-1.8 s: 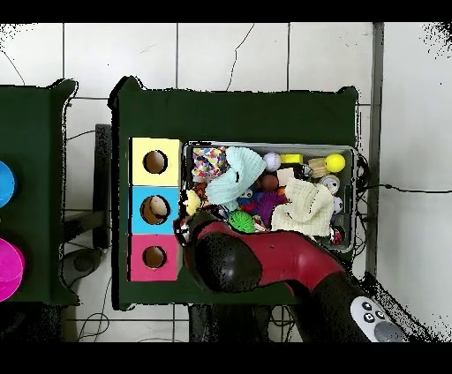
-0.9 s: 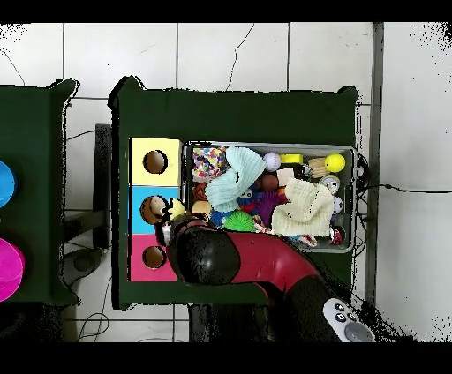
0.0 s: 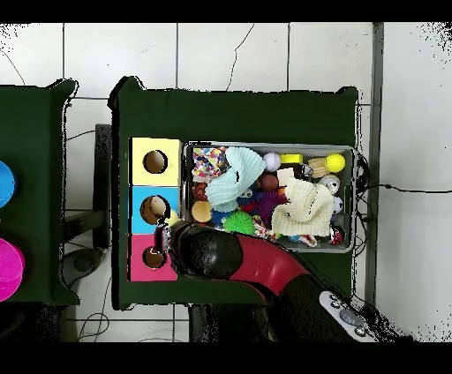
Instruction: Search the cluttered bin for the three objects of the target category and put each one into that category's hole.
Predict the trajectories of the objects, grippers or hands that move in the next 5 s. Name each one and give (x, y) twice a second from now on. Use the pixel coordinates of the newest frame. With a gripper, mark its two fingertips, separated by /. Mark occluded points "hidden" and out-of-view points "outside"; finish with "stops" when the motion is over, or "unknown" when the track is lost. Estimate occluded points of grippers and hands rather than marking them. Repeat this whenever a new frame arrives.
yellow plush toy: (171, 223) (162, 241) (155, 253) (155, 254) (155, 254) (156, 254) (156, 254) (159, 251) stops
robot gripper: (165, 227)/(180, 227) (157, 243)/(171, 246) (151, 251)/(163, 258) (151, 252)/(163, 259) (151, 252)/(163, 260) (152, 252)/(164, 260) (153, 252)/(165, 259) (156, 249)/(167, 257) (158, 246)/(170, 254) (158, 247)/(170, 255) (157, 249)/(168, 257)

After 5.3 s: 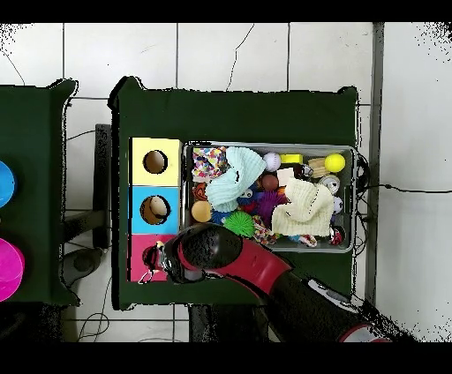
yellow plush toy: (159, 254) (155, 262) (152, 269) (151, 272) (152, 268) (154, 262) (153, 261) (150, 258) stops
robot gripper: (155, 251)/(167, 260) (151, 258)/(162, 267) (148, 264)/(159, 274) (147, 266)/(157, 277) (148, 263)/(158, 274) (150, 257)/(160, 267) (150, 256)/(160, 267) (147, 254)/(157, 264) (148, 253)/(159, 265) (149, 249)/(162, 267) (149, 247)/(174, 259)

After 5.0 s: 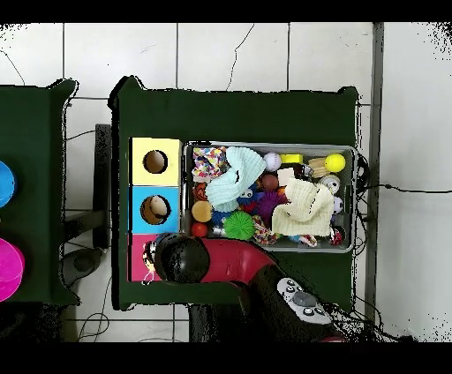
robot gripper: (149, 247)/(174, 259) (157, 237)/(189, 238) (157, 234)/(190, 234) (154, 236)/(188, 236) (147, 244)/(181, 245) (142, 253)/(176, 254) (138, 260)/(171, 260) (136, 262)/(169, 263) (137, 263)/(169, 263) (146, 259)/(162, 260) (150, 258)/(159, 259)

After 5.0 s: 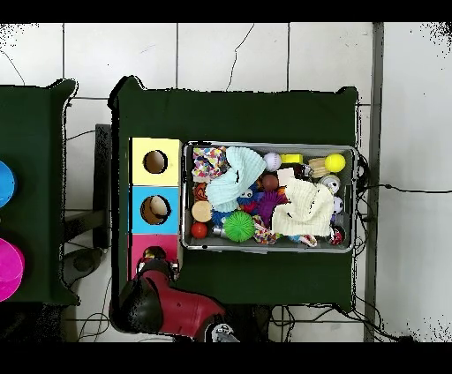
robot gripper: (150, 258)/(159, 259) (150, 259)/(159, 260) (150, 260)/(159, 260) (150, 259)/(159, 260) (150, 259)/(158, 260) (150, 260)/(158, 260) (151, 259)/(159, 260) (151, 257)/(159, 258) (150, 257)/(159, 258) (149, 261)/(158, 261) (140, 261)/(162, 262)

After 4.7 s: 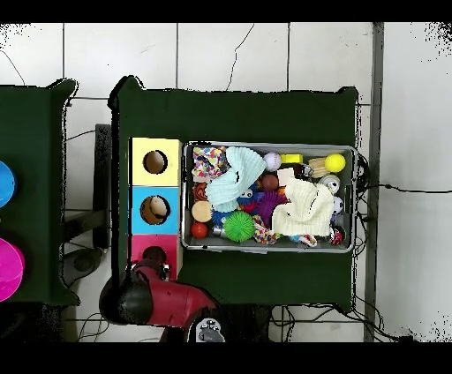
robot gripper: (145, 262)/(159, 263) (136, 260)/(165, 261) (137, 253)/(169, 254) (145, 241)/(178, 243) (165, 226)/(197, 227) (184, 209)/(216, 210) (192, 195)/(224, 196) (197, 184)/(229, 185) (206, 175)/(238, 177) (210, 170)/(241, 172) (206, 170)/(236, 171)

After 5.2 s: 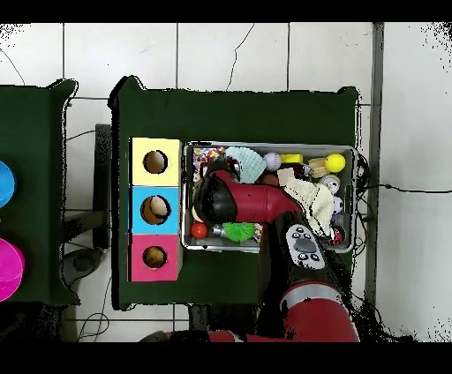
light blue knitted cloth: (235, 179) (236, 177) (238, 176) (252, 176) (271, 177) (275, 180) stops
multicolored dotted cloth: (210, 164) (210, 164) (214, 164) (232, 163) (259, 162) (269, 163) (265, 164) stops
yellow block: (292, 159) (292, 159) (292, 159) (296, 159) (306, 161) stops
robot gripper: (204, 170)/(232, 171) (203, 171)/(229, 172) (206, 171)/(232, 173) (225, 171)/(251, 173) (252, 171)/(278, 172) (269, 174)/(295, 175) (265, 181)/(292, 183) (251, 189)/(279, 189) (238, 195)/(267, 195) (228, 201)/(257, 201) (217, 204)/(246, 204)

